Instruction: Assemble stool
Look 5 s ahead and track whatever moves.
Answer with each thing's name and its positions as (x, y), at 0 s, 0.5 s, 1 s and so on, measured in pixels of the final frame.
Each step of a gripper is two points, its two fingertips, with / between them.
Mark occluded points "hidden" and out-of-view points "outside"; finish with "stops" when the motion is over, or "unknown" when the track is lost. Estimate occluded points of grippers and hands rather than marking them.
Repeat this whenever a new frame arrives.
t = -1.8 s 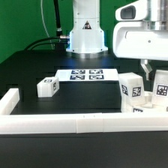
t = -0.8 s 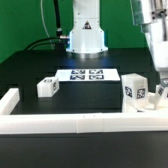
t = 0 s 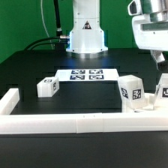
white tagged stool leg: (133, 93) (133, 93) (133, 93) (133, 93) (133, 93) (133, 93) (131, 90) (129, 87) (128, 85) (132, 85) (137, 84)
white tagged stool leg: (164, 92) (164, 92) (164, 92) (164, 92) (164, 92) (164, 92) (161, 93) (157, 94) (156, 95) (149, 96) (140, 95)
gripper: (165, 70)/outside (161, 72)/outside (156, 73)/outside (154, 75)/outside (156, 77)/outside outside/(165, 80) (164, 85)/(166, 82) (158, 83)/outside (150, 85)/(166, 84) (139, 85)/(157, 86) (134, 84)/(149, 87)

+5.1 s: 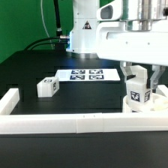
white tagged stool leg: (138, 83) (146, 85) stops
white tagged stool leg: (139, 95) (132, 92) stops
gripper: (132, 83)/(146, 86) (128, 81)/(135, 85) (126, 78)/(138, 85) (107, 58)/(123, 60) (99, 58)/(117, 60) (68, 65)/(89, 66) (67, 68)/(95, 68) (41, 73)/(69, 72) (37, 76)/(65, 74) (34, 75)/(59, 74) (32, 77)/(56, 76)

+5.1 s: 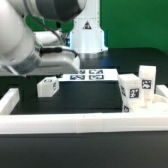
white tagged stool leg: (48, 86) (48, 86) (48, 86) (46, 86) (46, 84) (43, 76) (48, 69) (58, 63) (94, 33) (108, 26) (133, 32)
gripper: (32, 76)/(57, 75) (33, 81)/(56, 82) (34, 82)/(57, 83) (39, 82)/(50, 83) (39, 79)/(51, 80) (36, 67)/(49, 68) (53, 55)/(66, 56) (51, 54)/(65, 55) (94, 27)/(111, 26) (100, 17)/(118, 15) (132, 27)/(149, 23)

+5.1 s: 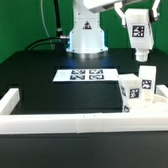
white tagged stool leg: (146, 85) (146, 85) (146, 85) (146, 85) (146, 85) (144, 85) (142, 85) stops
white tagged stool leg: (132, 92) (132, 92) (132, 92) (132, 92) (131, 92) (130, 92) (128, 92) stops
white tagged stool leg: (139, 33) (147, 49) (151, 67) (157, 79) (161, 84) (160, 87) (157, 90) (155, 89) stops
round white stool seat: (148, 107) (148, 107) (148, 107) (147, 107) (147, 107) (145, 107) (143, 107) stops
gripper: (131, 26)/(149, 22) (140, 44)/(157, 41) (144, 62)/(161, 59) (149, 70)/(166, 68) (153, 74)/outside (151, 79)/(166, 78) (150, 81)/(166, 80) (142, 82)/outside (140, 80)/outside (133, 63)/(166, 61) (131, 62)/(164, 60)

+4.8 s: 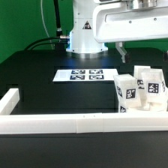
white tagged stool leg: (142, 85) (142, 85) (142, 85) (142, 85) (143, 85) (146, 85) (153, 85) (153, 85) (153, 85) (152, 85) (149, 85)
white tagged stool leg: (128, 92) (128, 92) (128, 92) (128, 92) (128, 92) (127, 91) (128, 90) (128, 90) (128, 90) (128, 90) (131, 91)
white tagged stool leg: (155, 89) (155, 89) (155, 89) (155, 89) (155, 89) (155, 90) (159, 91) (158, 91) (160, 91) (161, 91) (165, 92)
round white stool seat: (143, 107) (143, 107) (143, 107) (143, 107) (143, 107) (144, 107) (148, 107) stops
gripper: (131, 62)/(163, 60) (143, 64)/outside (144, 65)/outside (148, 74)/(161, 68) (146, 78)/(158, 72) (146, 76)/(157, 74) (152, 75)/outside (154, 75)/outside (159, 75)/outside (166, 76)/outside outside

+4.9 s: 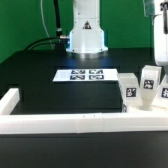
white tagged stool leg: (150, 85) (147, 82) (142, 84) (141, 85) (141, 85) (141, 85) (141, 85) (141, 85) (143, 85) (144, 85) (145, 85)
white tagged stool leg: (130, 91) (135, 90) (131, 92) (130, 93) (130, 93) (130, 93) (130, 93) (130, 93) (131, 93) (133, 93) (133, 93)
white tagged stool leg: (165, 92) (166, 91) (163, 91) (161, 91) (161, 91) (161, 91) (161, 91) (161, 91) (163, 92) (165, 92) (162, 92)
gripper: outside outside outside outside (164, 69)/outside (159, 71)/outside (159, 78)/outside (153, 82)/outside (156, 82)/outside (158, 80)/outside (159, 80)/outside

